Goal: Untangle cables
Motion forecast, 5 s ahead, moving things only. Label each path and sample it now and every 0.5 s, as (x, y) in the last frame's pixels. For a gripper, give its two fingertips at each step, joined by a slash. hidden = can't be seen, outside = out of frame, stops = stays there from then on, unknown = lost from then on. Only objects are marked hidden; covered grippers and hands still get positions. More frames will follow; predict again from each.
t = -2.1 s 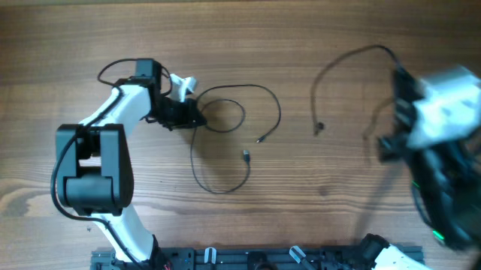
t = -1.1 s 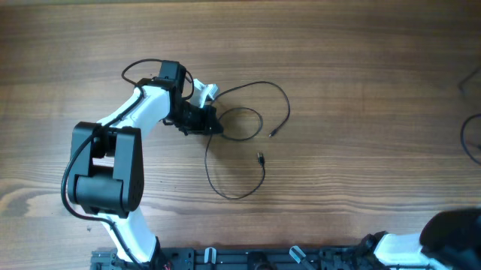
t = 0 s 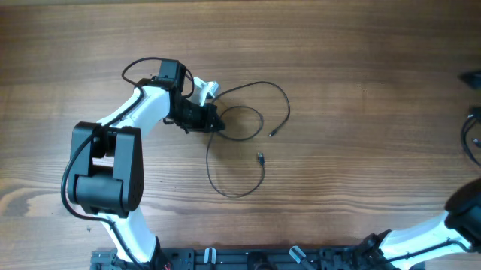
thin black USB cable: (244, 135) (261, 135) (257, 135) (257, 135) (257, 135) (257, 135) (257, 136) (258, 139) (261, 146) (259, 154) (251, 162)
robot's left gripper: (225, 127)/(225, 127) (257, 128)/(257, 128) (209, 110)/(222, 113) (176, 92)/(196, 94) (175, 102)/(194, 104) stops
robot's right gripper: (453, 73)/(467, 103) (312, 91)/(336, 87) (280, 110)/(304, 93) (237, 155)/(254, 130) (218, 150)/(247, 135) (225, 136)/(253, 135) (220, 141)/(240, 133) (234, 153)/(255, 148) (256, 173)/(272, 163) (223, 182)/(235, 172) (225, 176)/(225, 176)

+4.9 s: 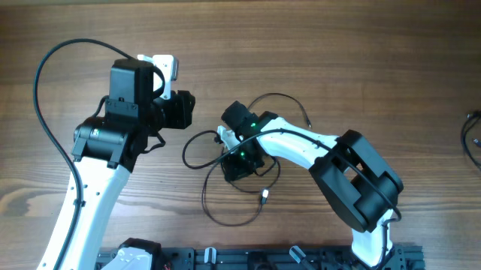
thin black USB cable: (250, 162) (253, 161) hidden hidden hidden (472, 177) (470, 173) stops
robot's left gripper: (174, 99)/(194, 100) (174, 99)/(194, 100) (174, 99)/(194, 100) (174, 100)/(194, 101) (173, 106)/(193, 107) (172, 106)/(195, 107) (172, 106)/(195, 107) (171, 107)/(192, 108) (147, 120)/(172, 125) (129, 156)/(156, 161) (129, 157)/(156, 162)
robot's right gripper: (228, 179)/(228, 178) (235, 163)/(236, 162) (366, 62)/(366, 63) outside outside outside (424, 61)/(457, 82) (354, 113)/(401, 99) (373, 216)/(434, 197) (362, 246)/(415, 232) outside

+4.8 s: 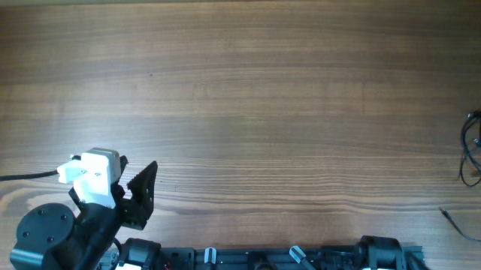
robot's left gripper: (129, 157)/(156, 162) (130, 157)/(156, 162) (129, 157)/(156, 162) (128, 155)/(155, 160) (128, 155)/(155, 160) (128, 155)/(155, 160) (128, 154)/(155, 159) (126, 150)/(154, 155) (89, 212)/(136, 223) (107, 193)/(150, 197) (142, 138)/(182, 151)
robot's right gripper: outside/(407, 253) outside (353, 181)/(420, 158) (336, 147)/(383, 127) (330, 148)/(370, 132) (331, 147)/(368, 135) (326, 149)/(362, 135) (322, 151)/(358, 135) stops

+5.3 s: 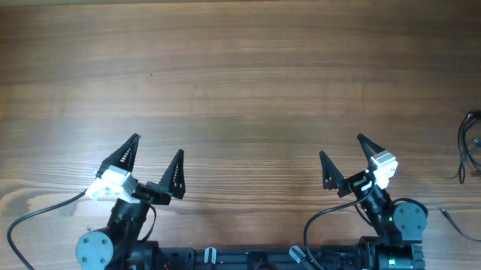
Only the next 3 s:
thin black USB cable: (466, 168) (463, 167) (460, 165) (457, 165) (454, 164) stops
robot's left gripper: (138, 134)/(180, 149) (143, 132)/(183, 144) (138, 139)/(176, 142) (138, 144)/(175, 144) stops

